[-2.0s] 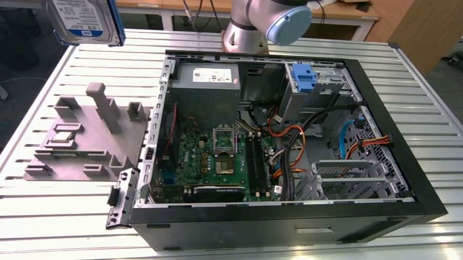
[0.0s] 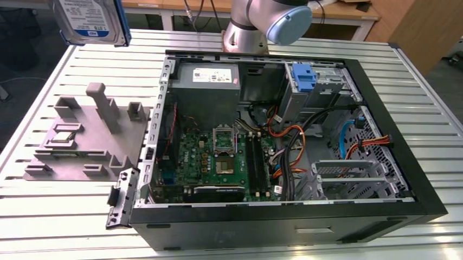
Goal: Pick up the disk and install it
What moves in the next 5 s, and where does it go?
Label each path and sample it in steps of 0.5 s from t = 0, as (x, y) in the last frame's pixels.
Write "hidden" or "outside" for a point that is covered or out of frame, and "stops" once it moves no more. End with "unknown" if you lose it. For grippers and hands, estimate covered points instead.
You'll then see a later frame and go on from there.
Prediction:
hard disk in blue caddy: (90, 19) (91, 19) (92, 19) (93, 19) (94, 19) (96, 19) (97, 19) (98, 19) stops

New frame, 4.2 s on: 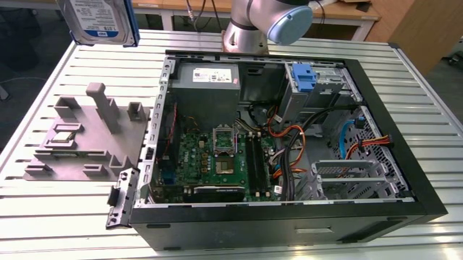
hard disk in blue caddy: (99, 19) (100, 19) (102, 19) (103, 19) (104, 19) (105, 19) (107, 19) (108, 19) (110, 19) stops

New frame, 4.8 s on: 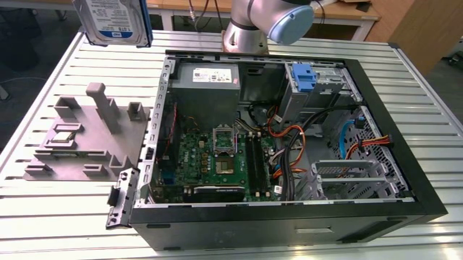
hard disk in blue caddy: (113, 19) (115, 19) (116, 19) (117, 19) (119, 19) (120, 20) (122, 20) (123, 20) stops

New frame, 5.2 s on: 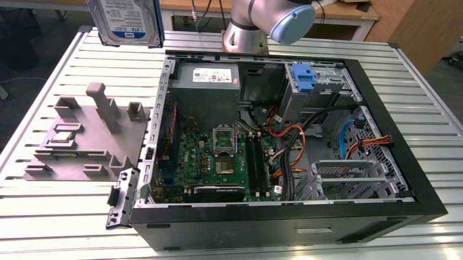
hard disk in blue caddy: (126, 20) (127, 20) (128, 20) (129, 20) (130, 20) (131, 20) (134, 20) (136, 20) (137, 20) (139, 20) (141, 20)

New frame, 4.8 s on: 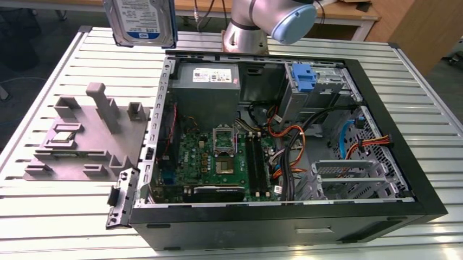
hard disk in blue caddy: (140, 20) (143, 20) (152, 21) (153, 21) (154, 21) (155, 21) (156, 21) (157, 21) stops

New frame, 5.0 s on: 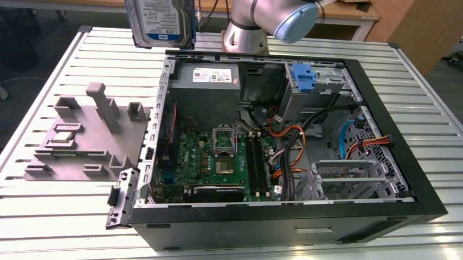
hard disk in blue caddy: (161, 21) (162, 21) (163, 21) (164, 21) (165, 21) (166, 21) (167, 21) (174, 21) (179, 22) stops

